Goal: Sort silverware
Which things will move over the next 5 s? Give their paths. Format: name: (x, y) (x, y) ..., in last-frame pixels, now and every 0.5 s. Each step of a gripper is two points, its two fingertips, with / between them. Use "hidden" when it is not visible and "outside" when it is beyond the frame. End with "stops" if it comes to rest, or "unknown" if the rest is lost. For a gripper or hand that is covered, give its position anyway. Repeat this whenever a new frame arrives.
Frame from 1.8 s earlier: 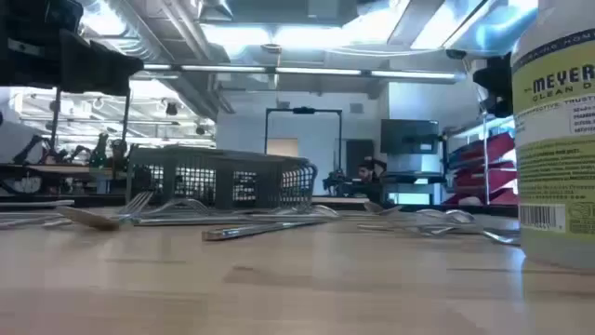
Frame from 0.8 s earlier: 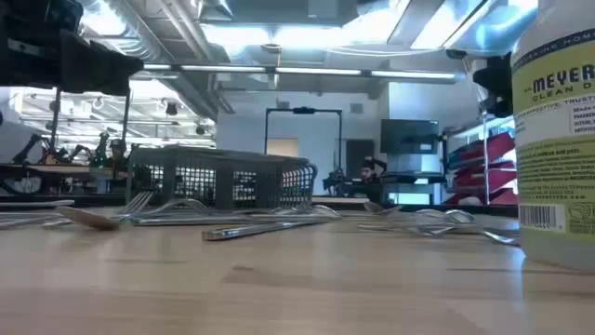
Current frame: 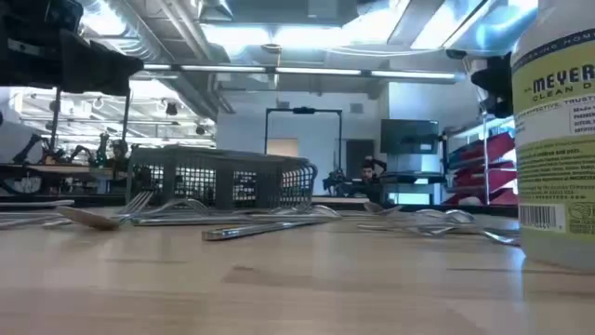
left gripper: (143, 65)/(140, 61) (143, 65)/(140, 61) (143, 65)/(140, 61) (143, 65)/(140, 61) (144, 63)/(141, 58) (146, 47)/(143, 42) (169, 33)/(160, 19) outside outside outside outside
right gripper: (471, 76)/(471, 80) (470, 77)/(470, 81) (470, 77)/(470, 81) (470, 77)/(470, 81) (470, 77)/(470, 81) (470, 77)/(470, 81) (470, 78)/(470, 82) (470, 78)/(470, 82) (469, 84)/(469, 87) (467, 95)/(467, 98) (467, 109)/(467, 113)

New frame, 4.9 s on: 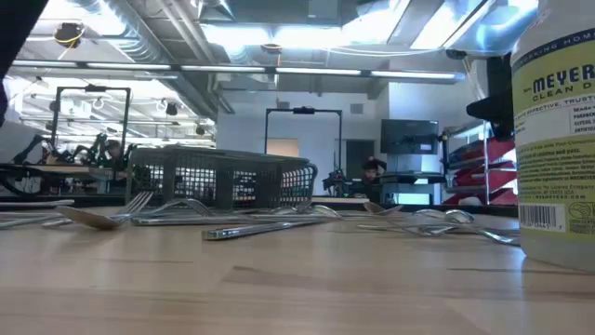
left gripper: outside outside outside outside outside outside outside (471, 17)/(471, 11) (490, 12)/(492, 7) (515, 8)/(517, 3) (522, 16)/(531, 7)
right gripper: (467, 108)/(467, 112) (466, 114)/(466, 118) (466, 119)/(466, 123) stops

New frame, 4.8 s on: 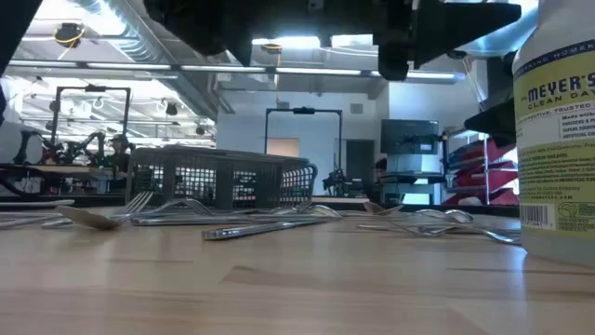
spray bottle with green label: (568, 123) (568, 123) (568, 123) (568, 123) (567, 123) (567, 120) (568, 115) (569, 110) (533, 73) (475, 29) (433, 14)
left gripper: (519, 15)/(521, 8) (528, 16)/(546, 5) (537, 18)/(571, 1) (539, 20)/(586, 0) (547, 16)/(580, 0) (551, 13)/(578, 0) (552, 10)/(577, 0) (552, 7)/(576, 0) (541, 2)/(563, 0) outside outside
right gripper: (464, 122)/(464, 126) (464, 122)/(464, 126) (464, 122)/(464, 126) (464, 122)/(464, 126) (464, 122)/(464, 126) (464, 122)/(464, 126) (464, 122)/(464, 126) (464, 122)/(464, 126) (471, 93)/(471, 99) (477, 50)/(475, 64) (462, 10)/(455, 33)

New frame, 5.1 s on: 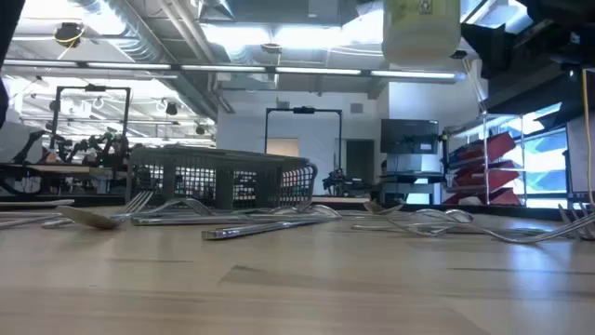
spray bottle with green label: (422, 9) (416, 11) (409, 14) (408, 14) (409, 14) (409, 14) (414, 12) (439, 6) (456, 6) (456, 12) (448, 35)
left gripper: outside outside outside outside outside outside outside outside (392, 3)/(405, 0) (389, 14)/(398, 0) (370, 37)/(374, 7)
right gripper: (457, 0)/(450, 25) (431, 0)/(412, 33) (405, 0)/(375, 40) (405, 0)/(363, 32) (401, 0)/(364, 27) (395, 0)/(365, 25) (398, 0)/(370, 20) (420, 0)/(391, 6) (433, 0)/(414, 17) (428, 12)/(422, 34) (418, 50)/(422, 64)

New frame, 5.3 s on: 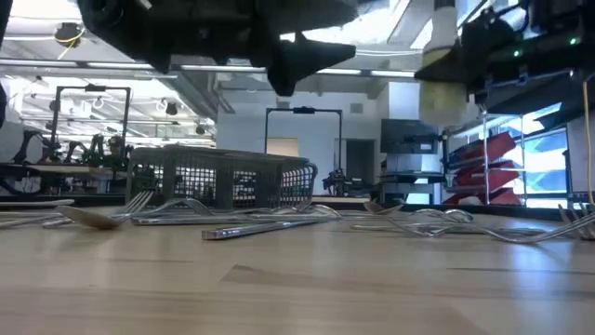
spray bottle with green label: (443, 51) (456, 85) (473, 108) (469, 120) (465, 133) (461, 145) (460, 150) (459, 155) stops
left gripper: (356, 50)/(358, 13) (351, 53)/(352, 16) (351, 53)/(352, 16) (351, 54)/(352, 17) (351, 55)/(352, 19) (351, 56)/(351, 20) (351, 57)/(351, 21) (351, 58)/(351, 21) stops
right gripper: (414, 75)/(421, 84) (427, 106)/(435, 111) (445, 129)/(454, 134) (445, 138)/(458, 142) (445, 147)/(462, 151) (444, 156)/(467, 159) (443, 160)/(466, 162) (442, 164)/(466, 166) stops

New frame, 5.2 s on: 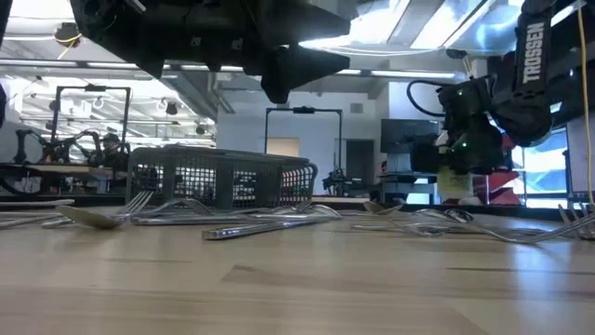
right gripper: (437, 166)/(463, 167) (434, 166)/(461, 167) (431, 166)/(459, 167) (428, 164)/(459, 165) (426, 160)/(462, 160) (425, 157)/(465, 157) (429, 159)/(466, 158) (433, 161)/(468, 159) (438, 167)/(467, 163) (431, 180)/(446, 178) (437, 188)/(446, 187)

